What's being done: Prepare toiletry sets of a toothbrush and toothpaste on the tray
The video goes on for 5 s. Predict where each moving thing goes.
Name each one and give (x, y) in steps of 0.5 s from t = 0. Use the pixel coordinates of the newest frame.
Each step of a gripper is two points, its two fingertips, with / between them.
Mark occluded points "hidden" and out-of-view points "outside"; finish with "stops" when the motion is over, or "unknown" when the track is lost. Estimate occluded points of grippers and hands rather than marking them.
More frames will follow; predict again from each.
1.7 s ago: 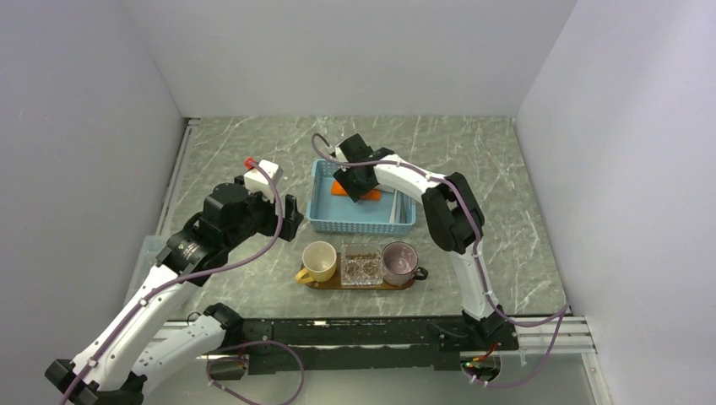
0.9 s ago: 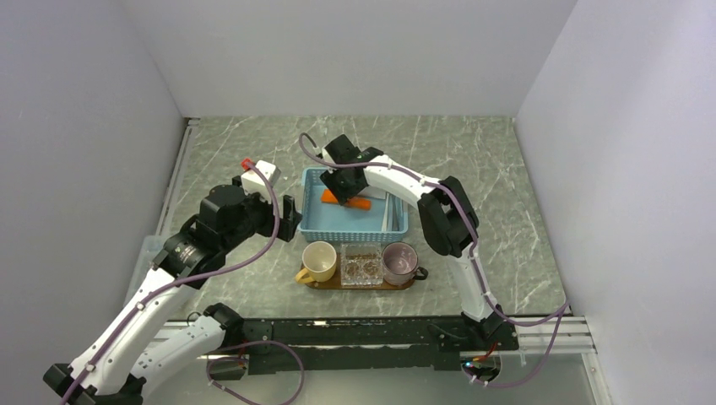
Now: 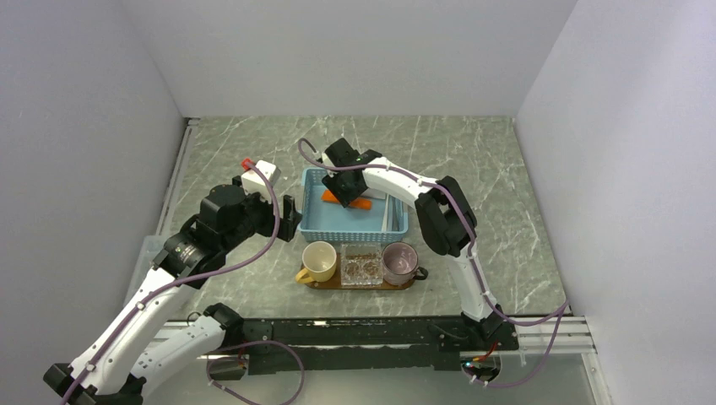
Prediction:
orange toothpaste tube: (347, 200) (347, 200) (357, 200) (355, 202) (352, 206) (348, 211) (343, 218) (339, 225) (337, 225) (336, 219) (334, 211)
robot's left gripper: (268, 202)/(301, 215) (268, 202)/(300, 215) (270, 201)/(302, 213) (283, 185)/(314, 191) (307, 195)/(330, 197) (318, 206)/(332, 208) (322, 213)/(330, 214) (324, 217)/(328, 217) (327, 217)/(327, 217) (325, 213)/(325, 213) (321, 199)/(321, 199)
robot's right gripper: (343, 206)/(352, 199) (348, 204)/(350, 202) (358, 203)/(360, 201) (363, 201)/(366, 199) (365, 208)/(368, 204) (357, 224)/(360, 221) (351, 235)/(354, 231) (347, 233)/(350, 229) (347, 234)/(351, 229) (346, 236)/(365, 215) (364, 237)/(386, 216)

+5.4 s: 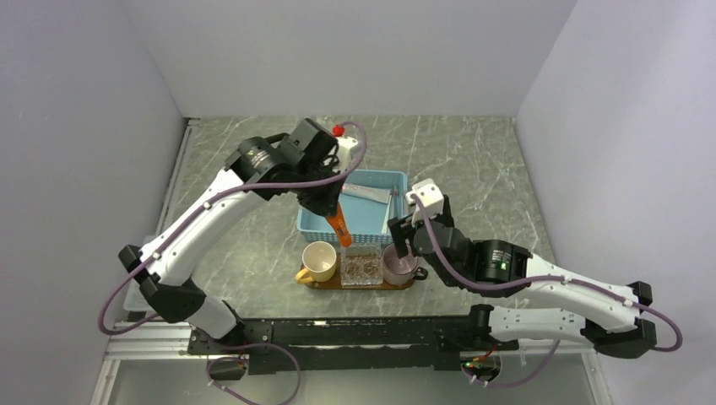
orange toothpaste tube: (338, 224) (342, 229) (347, 235) (349, 240) (350, 243) (350, 251) stops
robot's left gripper: (335, 214)/(335, 214) (343, 220)/(343, 220) (351, 229)/(351, 229) (355, 230)/(355, 230) (354, 233)/(354, 233) (354, 240)/(354, 240) stops
robot's right gripper: (395, 226)/(424, 213) (404, 226)/(434, 219) (402, 232)/(431, 226) stops

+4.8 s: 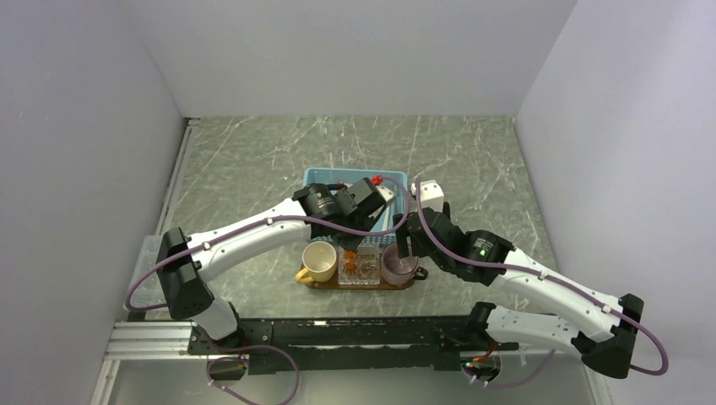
robot's left gripper: (353, 244)/(353, 244) (350, 243)/(353, 245) (345, 238)/(354, 246) (340, 224)/(357, 237) (313, 197)/(344, 218) (288, 198)/(322, 219) (282, 207)/(314, 228) stops
robot's right gripper: (399, 237)/(428, 230) (399, 237)/(427, 230) (399, 237)/(427, 230) (393, 232)/(422, 224) (380, 202)/(408, 194) (356, 194)/(381, 187) (352, 198)/(375, 190) (350, 199)/(371, 188) (351, 202)/(370, 190) (350, 211)/(367, 200) (357, 215)/(371, 206)

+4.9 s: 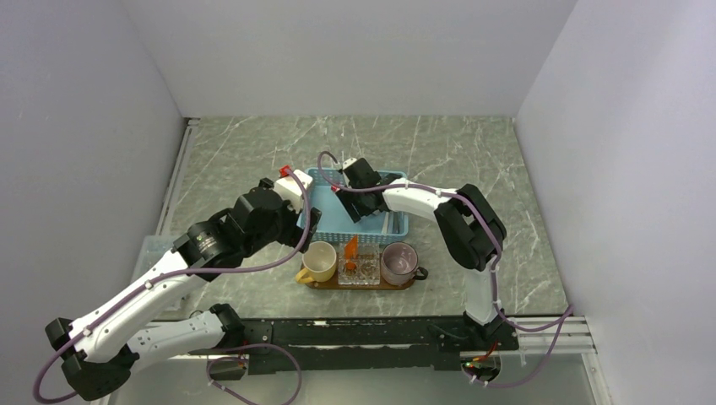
white toothpaste tube with red cap: (357, 198) (356, 198) (356, 198) (356, 198) (357, 198) (357, 196) (357, 194) (361, 193) (361, 188) (361, 198) (361, 221)
robot's left gripper: (283, 207)/(315, 227) (283, 207)/(315, 227) (283, 207)/(315, 227) (284, 207)/(315, 226) (284, 207)/(315, 226) (283, 206)/(315, 226) (283, 206)/(314, 225) (283, 206)/(314, 225) (285, 207)/(316, 226) (299, 208)/(327, 229) (315, 205)/(329, 215)
robot's right gripper: (355, 216)/(372, 204) (365, 210)/(367, 208) (360, 198)/(370, 192) (350, 209)/(367, 199) (345, 206)/(361, 196) (351, 202)/(362, 196) (355, 196)/(355, 196) (361, 202)/(361, 202) (361, 184)/(361, 183) (369, 198)/(369, 198) (372, 225)/(372, 225)

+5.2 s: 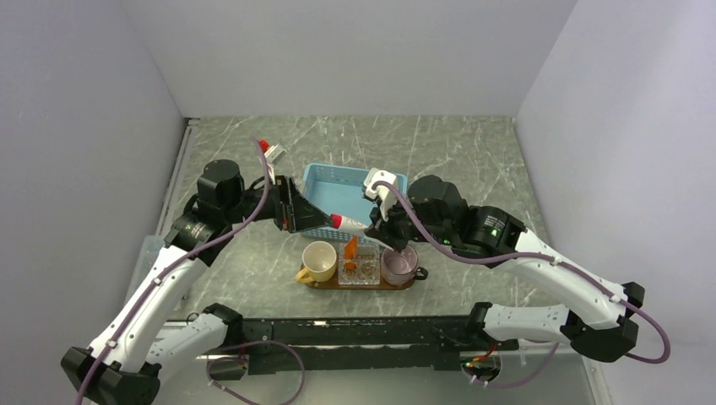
white toothpaste tube with red cap: (360, 230) (351, 232) (350, 229) (348, 228) (334, 220) (326, 213) (329, 221) (329, 226) (329, 227) (329, 228) (346, 214)
robot's left gripper: (322, 215)/(332, 221) (324, 221)/(331, 226) (325, 225)/(330, 228) (326, 226)/(328, 228) (309, 219)/(312, 221) (294, 216)/(297, 221) (297, 221)/(298, 227) (297, 225)/(297, 232) (297, 226)/(297, 233) (296, 227)/(297, 234) (292, 216)/(301, 240)
robot's right gripper: (367, 231)/(367, 231) (358, 234)/(358, 233) (355, 233)/(355, 233) (353, 237)/(356, 229) (353, 220)/(373, 200) (360, 196)/(376, 192) (361, 219)/(361, 215) (364, 221)/(362, 217) (355, 228)/(354, 226) (353, 227)/(353, 227) (358, 222)/(358, 222)

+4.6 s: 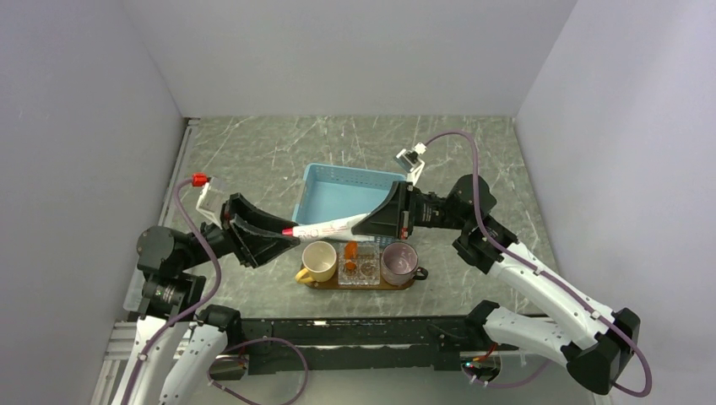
white toothpaste tube with red cap: (329, 229) (352, 208) (372, 194) (373, 210) (374, 226) (374, 237) (371, 241) (368, 241) (364, 243) (363, 247) (364, 250)
robot's left gripper: (296, 224)/(299, 237) (288, 213)/(299, 237) (276, 207)/(296, 228) (275, 210)/(299, 223) (268, 210)/(296, 219) (263, 215)/(293, 223) stops
robot's right gripper: (352, 228)/(352, 228) (364, 215)/(364, 215) (396, 185)/(396, 185) (402, 198)/(403, 198) (385, 223)/(386, 223) (375, 234)/(375, 233) (373, 237)/(373, 237) (368, 237)/(369, 236) (362, 237)/(363, 237) (366, 241)/(366, 241) (365, 244)/(365, 244)

